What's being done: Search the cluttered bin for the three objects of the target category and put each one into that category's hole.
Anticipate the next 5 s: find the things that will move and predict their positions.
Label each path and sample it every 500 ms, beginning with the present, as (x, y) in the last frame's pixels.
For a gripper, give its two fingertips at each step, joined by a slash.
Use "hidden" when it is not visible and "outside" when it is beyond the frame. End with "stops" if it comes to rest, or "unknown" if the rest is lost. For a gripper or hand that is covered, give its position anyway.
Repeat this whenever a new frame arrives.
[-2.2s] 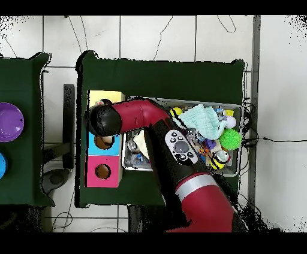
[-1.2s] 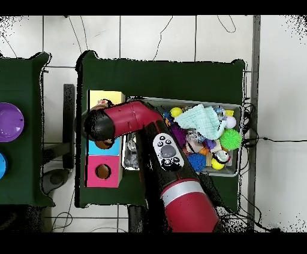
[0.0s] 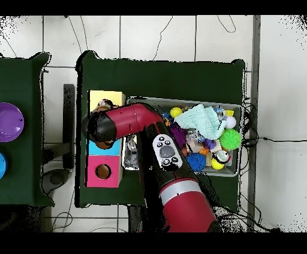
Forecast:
gripper: (108, 110)/(108, 110) (109, 109)/(109, 109) (108, 107)/(108, 107) (108, 106)/(108, 106) (105, 106)/(111, 104) (105, 106)/(111, 104) (105, 106)/(111, 104) (105, 106)/(111, 104) (105, 106)/(111, 104) (108, 105)/(108, 105) (108, 105)/(108, 105)

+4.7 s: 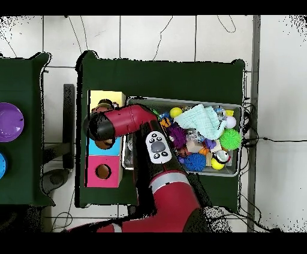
gripper: (108, 105)/(108, 105) (109, 106)/(109, 106) (111, 108)/(111, 108) (106, 108)/(111, 106) (106, 108)/(111, 106) (106, 108)/(112, 107) (104, 108)/(110, 106) (106, 108)/(106, 108) (106, 108)/(106, 108) (106, 106)/(107, 106) (101, 107)/(110, 104)

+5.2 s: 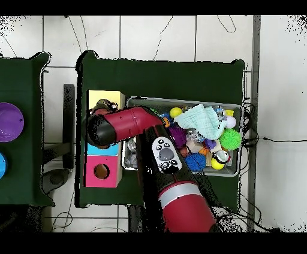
gripper: (101, 107)/(110, 104) (101, 107)/(110, 104) (106, 105)/(106, 105) (105, 105)/(105, 105) (107, 102)/(107, 102) (102, 103)/(111, 99) (102, 104)/(112, 101) (103, 106)/(113, 103) (104, 111)/(114, 108) (106, 118)/(116, 114) (106, 118)/(116, 115)

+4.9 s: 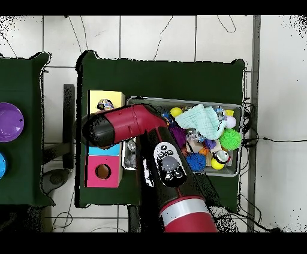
gripper: (106, 118)/(116, 115) (103, 110)/(113, 107) (102, 109)/(112, 105) (101, 109)/(111, 106) (101, 109)/(111, 106) (106, 108)/(106, 108) (107, 110)/(107, 110) (106, 104)/(106, 104) (105, 98)/(105, 98) (105, 98)/(106, 98) (104, 100)/(110, 97)

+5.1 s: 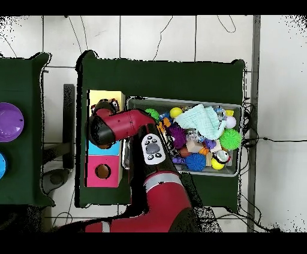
gripper: (104, 100)/(110, 97) (104, 101)/(110, 99) (104, 105)/(112, 103) (104, 106)/(112, 103) (104, 106)/(111, 103) (109, 106)/(109, 106) (107, 107)/(111, 105) (104, 107)/(112, 104) stops

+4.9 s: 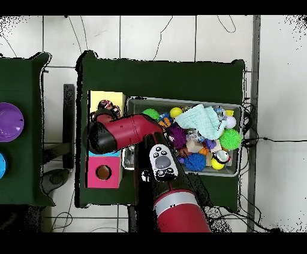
gripper: (104, 108)/(112, 105) (102, 108)/(110, 105) (101, 107)/(108, 104) (104, 107)/(111, 104) (104, 107)/(112, 104) (105, 107)/(112, 104) (108, 105)/(110, 105) (111, 104)/(111, 104) (112, 105)/(112, 105) (112, 103)/(112, 103) (110, 98)/(110, 98)

